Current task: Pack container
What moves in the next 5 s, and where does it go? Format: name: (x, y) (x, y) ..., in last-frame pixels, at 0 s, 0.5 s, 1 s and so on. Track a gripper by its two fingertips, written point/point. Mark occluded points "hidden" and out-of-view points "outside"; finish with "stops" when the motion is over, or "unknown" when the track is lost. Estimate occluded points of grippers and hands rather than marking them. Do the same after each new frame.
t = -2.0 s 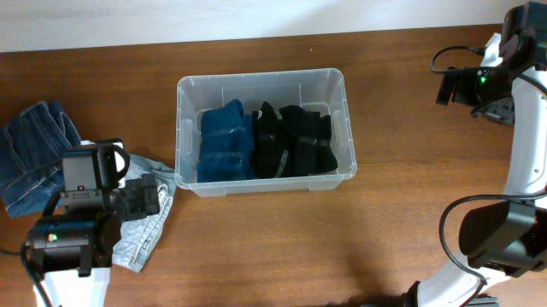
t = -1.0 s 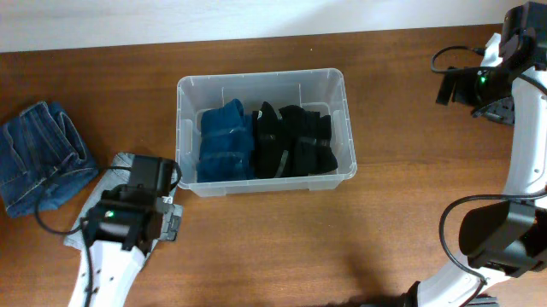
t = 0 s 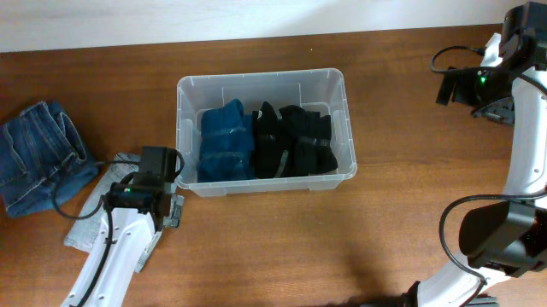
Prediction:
light blue folded jeans: (122, 211) (122, 211) (122, 211) (122, 211) (122, 211) (120, 210) (118, 195) (129, 150) (169, 106) (211, 89) (224, 93)
robot's left gripper: (119, 204)/(163, 211) (119, 221)/(163, 221) (121, 221)/(163, 218) (122, 217)/(166, 214) (130, 224)/(172, 222) (138, 220)/(152, 219) (128, 215)/(135, 215) (105, 156)/(113, 156) (168, 109)/(176, 111) (196, 105)/(204, 106) (216, 105)/(224, 105)

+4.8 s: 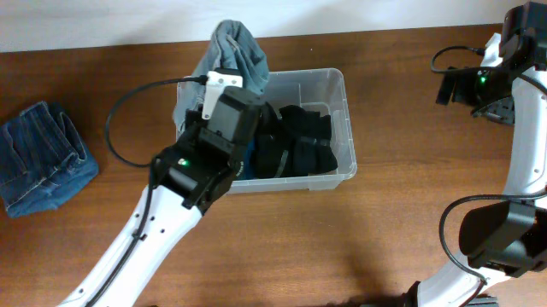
light blue folded jeans: (220, 90) (230, 97) (238, 85) (242, 84) (186, 75) (115, 87) (82, 114) (102, 140) (121, 155) (130, 156) (134, 155)
robot's left gripper: (209, 106)/(217, 107) (219, 118)/(228, 118) (226, 106)/(235, 105) (229, 98)/(238, 97) (198, 89)/(207, 89) (78, 90)/(88, 87) (58, 110)/(66, 107) (103, 135)/(110, 132) (122, 158)/(129, 156) (136, 151)/(144, 147) (121, 145)/(159, 131)

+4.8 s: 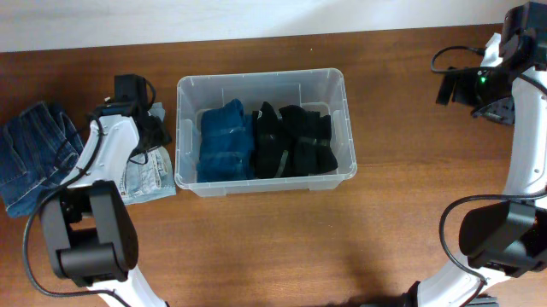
light blue folded jeans: (134, 155) (135, 155) (135, 155) (136, 155) (136, 155) (136, 155) (136, 155) (137, 155) (138, 155) (136, 146) (115, 123)
robot's left gripper: (127, 154)/(159, 139) (122, 118)/(163, 110) (81, 158)/(119, 138) (96, 174)/(133, 160) (100, 177)/(136, 164) (93, 179)/(131, 166) (98, 184)/(135, 171) (109, 183)/(135, 174) (121, 176)/(123, 176) (119, 167)/(123, 166) (98, 127)/(103, 125)

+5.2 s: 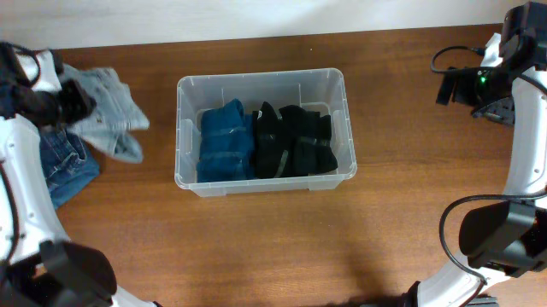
light blue folded jeans: (101, 111) (214, 71) (291, 55) (313, 72) (336, 89) (330, 104) (323, 110) (318, 123) (314, 130) (309, 133) (308, 133)
robot's left gripper: (89, 98)/(94, 96) (190, 31)/(196, 30) (302, 48)/(309, 48) (319, 65)/(325, 65) (332, 79)/(337, 79) (319, 100)/(325, 100) (301, 114)/(308, 114) (293, 136)/(299, 135) (293, 145)/(299, 144) (265, 137)/(307, 136) (307, 94)/(307, 94)

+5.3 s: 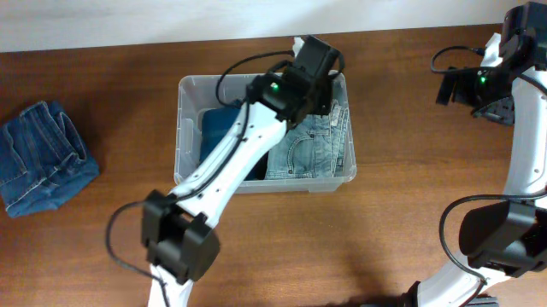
robot's left gripper: (315, 94)/(315, 94) (314, 116)/(314, 116) (300, 94)/(300, 94) (280, 112)/(280, 112) (271, 107)/(271, 107) (134, 79)/(134, 79) outside outside outside (18, 165)/(18, 165) (39, 168)/(39, 168)

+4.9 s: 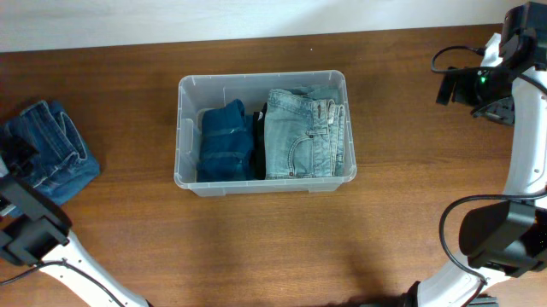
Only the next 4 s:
dark blue folded jeans: (44, 157) (74, 137) stops
robot's left gripper: (34, 171)/(34, 171) (68, 151)/(68, 151) (56, 141)/(56, 141) (29, 164)/(53, 133) (26, 171)/(52, 140) (43, 182)/(66, 152) (46, 181)/(67, 151) (54, 174)/(68, 151) (63, 161)/(64, 159)

